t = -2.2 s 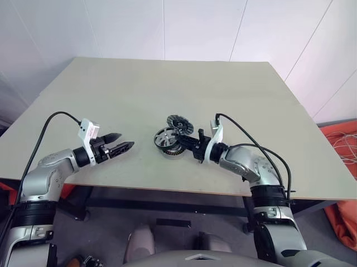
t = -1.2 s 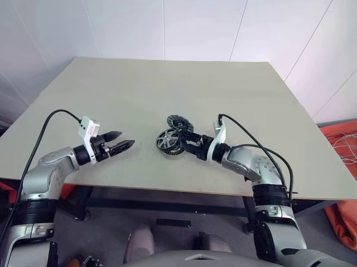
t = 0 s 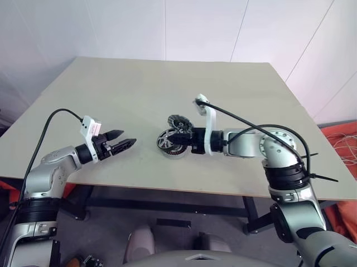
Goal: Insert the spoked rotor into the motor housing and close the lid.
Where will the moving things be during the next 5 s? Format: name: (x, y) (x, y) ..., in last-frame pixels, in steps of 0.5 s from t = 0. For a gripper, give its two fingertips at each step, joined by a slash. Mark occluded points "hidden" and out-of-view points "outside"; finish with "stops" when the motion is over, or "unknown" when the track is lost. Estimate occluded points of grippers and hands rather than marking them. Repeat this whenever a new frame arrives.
right gripper: (167, 138)/(174, 139) (170, 140)/(175, 138) (172, 142)/(176, 137) (178, 143)/(181, 139) (175, 136)/(179, 136) (170, 136)/(175, 137) (169, 139)/(173, 139) (184, 127)/(188, 127) (196, 114)/(199, 115) (196, 123)/(198, 118) (197, 153)/(193, 133)

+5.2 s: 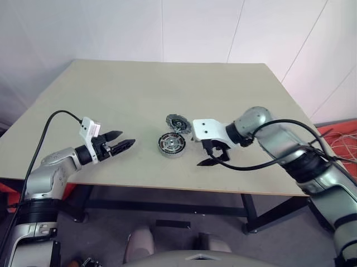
gray motor lid: (179, 125) (177, 125) (176, 125) (178, 124) (182, 123) (190, 122) (190, 130) stops
right gripper: (197, 165)/(191, 139) (193, 164)/(183, 137) (189, 162)/(175, 135) (184, 158)/(173, 136) (180, 154)/(171, 139) (179, 154)/(173, 139) (173, 156)/(167, 139) (170, 151)/(165, 136) (155, 147)/(152, 126) (141, 143)/(139, 116) (163, 115)/(167, 98)

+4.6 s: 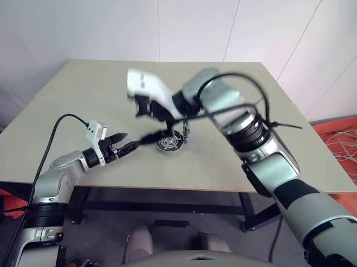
gray motor lid: (186, 129) (188, 129) (189, 129) (183, 132) (173, 137) (172, 137) (171, 138) (170, 139) stops
left gripper: (128, 133)/(141, 142) (128, 131)/(141, 140) (128, 131)/(140, 143) (132, 138)/(141, 154) (134, 138)/(143, 154) (134, 140)/(142, 156) (134, 139)/(142, 155) (134, 138)/(143, 154) (134, 137)/(143, 153) (134, 138)/(143, 155) (134, 142)/(143, 158)
right gripper: (138, 142)/(137, 114) (172, 115)/(176, 103) (205, 121)/(209, 121) (184, 129)/(188, 130) (171, 135)/(176, 134) (169, 135)/(176, 130) (169, 138)/(177, 126) (166, 142)/(174, 128) (165, 144)/(172, 129) stops

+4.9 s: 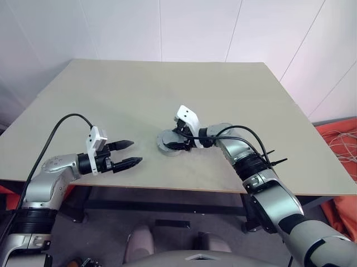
left gripper: (134, 142)/(143, 159) (134, 142)/(142, 158) (133, 141)/(142, 156) (133, 141)/(142, 156) (132, 143)/(141, 158) (130, 146)/(138, 162) (128, 150)/(135, 166) (128, 141)/(136, 156) (129, 127)/(141, 140) (147, 126)/(149, 127) (159, 132)/(161, 133)

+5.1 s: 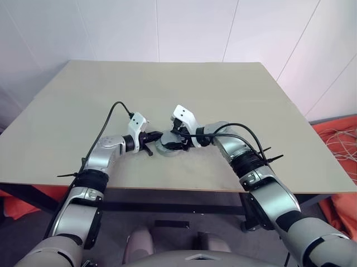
round motor housing: (169, 144) (170, 144) (172, 145) (173, 145) (173, 145) (173, 145) (174, 138) (174, 130) (173, 124) (164, 121) (157, 123)
gray motor lid: (169, 141) (170, 141) (172, 142) (173, 142) (173, 142) (173, 142) (174, 135) (174, 128) (173, 122) (164, 119) (157, 121)
left gripper: (162, 133)/(163, 134) (163, 133)/(165, 134) (164, 133)/(167, 134) (166, 133)/(168, 135) (166, 133)/(168, 135) (166, 133)/(168, 135) (157, 128)/(159, 127) (148, 121)/(149, 117) (144, 118)/(140, 108) (149, 122)/(141, 108) (151, 128)/(149, 113)
right gripper: (162, 146)/(170, 131) (170, 140)/(177, 131) (179, 133)/(186, 131) (191, 133)/(200, 142) (184, 137)/(192, 147) (177, 141)/(184, 153) (181, 137)/(185, 145) (182, 130)/(186, 137) (183, 124)/(187, 130) (176, 121)/(179, 128) (169, 123)/(173, 129)

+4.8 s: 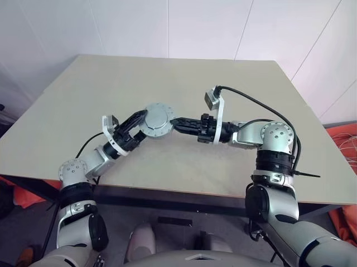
round motor housing: (157, 121) (157, 126) (158, 128) (149, 124) (125, 112) (101, 100) (89, 98) (91, 106) (94, 114) (97, 119) (98, 121)
gray motor lid: (157, 120) (157, 124) (158, 126) (148, 122) (125, 110) (101, 98) (89, 96) (91, 103) (94, 111) (97, 117) (97, 119)
left gripper: (152, 127)/(148, 110) (151, 129)/(151, 118) (152, 130)/(152, 120) (144, 126)/(144, 116) (124, 115)/(123, 105) (103, 103)/(101, 93) (88, 101)/(86, 90) (89, 107)/(86, 95) (90, 114)/(86, 101) (105, 120)/(103, 104) (124, 118)/(132, 99)
right gripper: (170, 121)/(173, 127) (168, 125)/(173, 131) (167, 118)/(173, 129) (169, 116)/(175, 127) (175, 118)/(180, 126) (181, 120)/(185, 124) (183, 121)/(187, 123) (183, 120)/(187, 123) (182, 120)/(187, 123) (186, 120)/(192, 121) (195, 120)/(205, 118)

